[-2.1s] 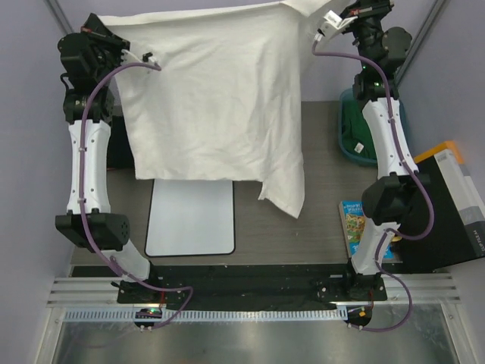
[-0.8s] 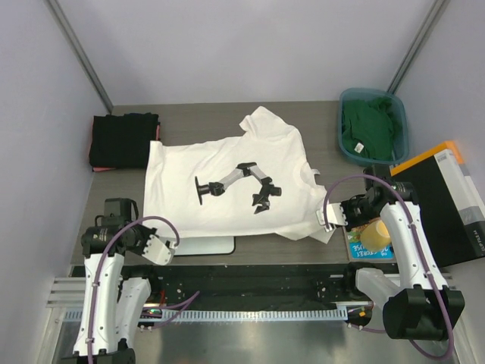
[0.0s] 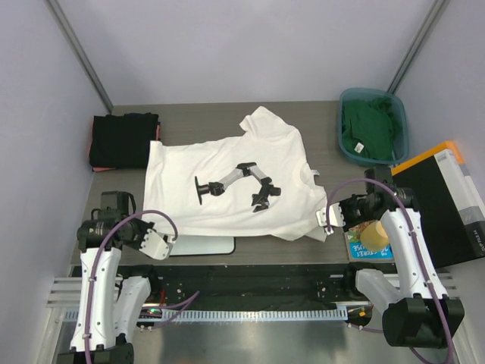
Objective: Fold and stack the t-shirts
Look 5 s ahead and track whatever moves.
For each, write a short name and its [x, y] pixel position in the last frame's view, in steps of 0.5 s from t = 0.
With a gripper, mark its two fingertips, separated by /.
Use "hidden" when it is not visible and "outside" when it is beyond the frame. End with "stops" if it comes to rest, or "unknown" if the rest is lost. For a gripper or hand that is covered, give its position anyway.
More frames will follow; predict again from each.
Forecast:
white t-shirt with robot print: [238, 182] [236, 179] [236, 177] [235, 176] [234, 175] stops
robot's left gripper: [134, 226]/[134, 227] [137, 230]/[137, 230] [139, 223]/[139, 223] [141, 210]/[141, 210] [141, 206]/[141, 206] [141, 200]/[139, 206] [133, 190]/[132, 196] [150, 227]/[148, 231] [152, 239]/[150, 242] [150, 239]/[150, 239] [152, 209]/[152, 209]
robot's right gripper: [332, 214]/[332, 214] [316, 182]/[316, 182] [304, 161]/[304, 161] [299, 154]/[299, 154] [291, 147]/[291, 147] [281, 142]/[280, 136] [301, 153]/[301, 139] [315, 212]/[311, 199] [312, 211]/[308, 198] [307, 200]/[305, 193] [306, 191]/[306, 191]

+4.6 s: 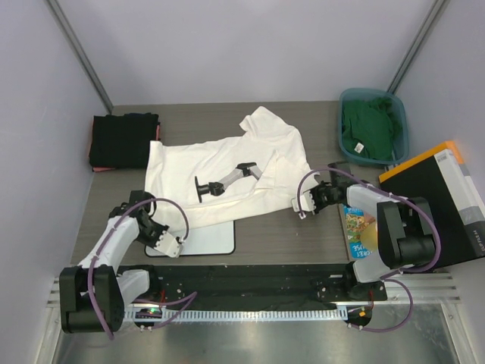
white t-shirt with robot print: [233, 174] [232, 173] [231, 173] [231, 173] [235, 165] [244, 145] [249, 139] [242, 142] [256, 72] [251, 158] [251, 197]
robot's left gripper: [150, 235]/[150, 236] [152, 203]/[152, 203] [160, 227]/[151, 247] [157, 227]/[151, 241] [158, 220]/[158, 221] [162, 144]/[162, 145] [139, 151]/[139, 152] [121, 85]/[121, 86] [123, 41]/[123, 42] [153, 189]/[153, 190] [152, 232]/[152, 232]
robot's right gripper: [305, 197]/[305, 197] [306, 184]/[306, 184] [307, 183]/[307, 183] [307, 183]/[307, 183] [307, 181]/[307, 181] [316, 136]/[316, 136] [359, 115]/[359, 115] [363, 87]/[363, 87] [387, 42]/[387, 42] [341, 175]/[341, 175] [338, 239]/[337, 234]

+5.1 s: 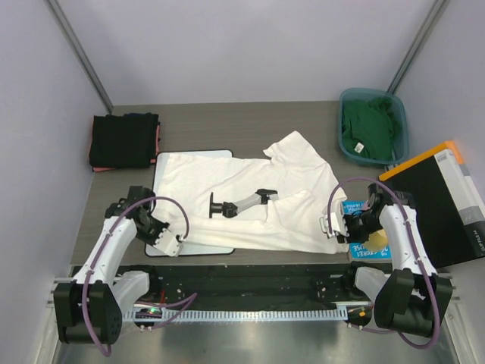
robot's left gripper: [151, 231]/[151, 232] [153, 201]/[143, 219] [160, 166]/[160, 166] [173, 173]/[173, 174] [167, 176]/[167, 176] [159, 172]/[159, 173] [160, 155]/[159, 167] [178, 138]/[175, 159] [181, 131]/[179, 150] [182, 138]/[180, 155] [183, 141]/[178, 157]
robot's right gripper: [340, 241]/[338, 234] [339, 202]/[338, 197] [326, 167]/[326, 167] [308, 169]/[308, 169] [311, 169]/[311, 169] [317, 163]/[317, 163] [319, 139]/[325, 131] [301, 124]/[313, 116] [295, 119]/[308, 114] [296, 118]/[307, 115] [296, 114]/[306, 111]

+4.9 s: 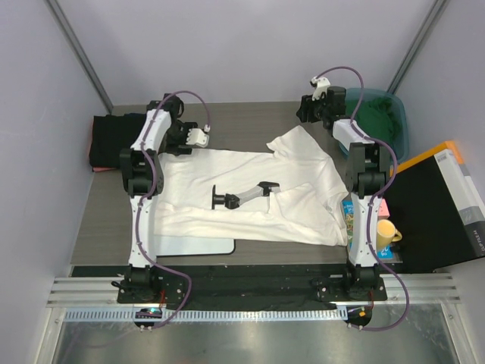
white t-shirt with robot print: [250, 193] [250, 193] [250, 193] [250, 194] [250, 194] [250, 194] [250, 194] [250, 192] [250, 193] [250, 200] [250, 207]
robot's left gripper: [182, 140]/[178, 156] [181, 148]/[178, 157] [179, 153]/[179, 153] [179, 155]/[179, 155] [181, 158]/[181, 159] [181, 158]/[181, 158] [181, 154]/[181, 155] [180, 148]/[180, 148] [172, 150]/[172, 150] [165, 163]/[164, 164] [161, 176]/[161, 176]
robot's right gripper: [296, 114]/[306, 112] [296, 114]/[305, 111] [296, 114]/[304, 112] [293, 116]/[303, 115] [296, 128]/[305, 126] [299, 129]/[301, 129] [298, 129]/[298, 129] [301, 116]/[301, 116] [313, 122]/[313, 122] [322, 154]/[322, 154] [328, 190]/[328, 190]

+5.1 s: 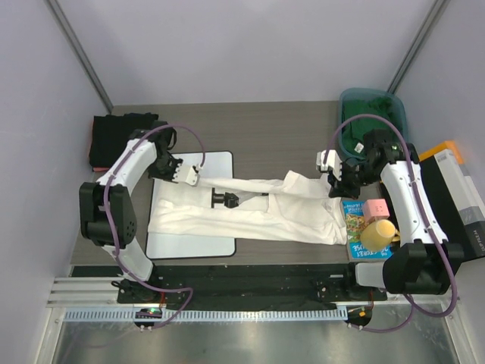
robot's left gripper: [162, 178]/[162, 179] [162, 191]/[162, 192] [161, 193]/[157, 200] [166, 183]/[162, 191] [168, 183]/[165, 191] [169, 184]/[166, 191] [171, 184]/[168, 191] [175, 177]/[171, 184] [177, 178]/[177, 178] [175, 185]/[175, 185] [165, 182]/[165, 182]
robot's right gripper: [329, 195]/[329, 195] [324, 207]/[324, 207] [319, 232]/[316, 221] [308, 213]/[307, 203] [297, 198]/[297, 189] [292, 204]/[292, 204] [286, 215]/[286, 215] [294, 230]/[289, 221] [304, 189]/[304, 189] [311, 188]/[311, 188] [317, 179]/[317, 179]

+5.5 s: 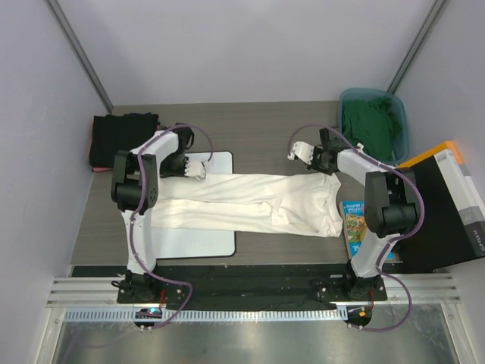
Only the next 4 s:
white t-shirt with robot print: [246, 203] [245, 203] [245, 198] [248, 182] [253, 167] [254, 166] [254, 166] [254, 166] [259, 171]
robot's left gripper: [163, 177]/[163, 178] [166, 150]/[167, 172] [165, 137]/[167, 162] [164, 135]/[167, 160] [161, 129]/[168, 155] [159, 124]/[172, 148] [120, 109]/[150, 123] [117, 116]/[148, 127] [116, 105]/[146, 119]
robot's right gripper: [322, 168]/[322, 168] [321, 175]/[321, 175] [324, 192]/[324, 192] [315, 136]/[315, 136] [304, 112]/[308, 106] [241, 149]/[241, 149] [227, 196]/[227, 196] [212, 218]/[212, 218] [235, 229]/[235, 229]

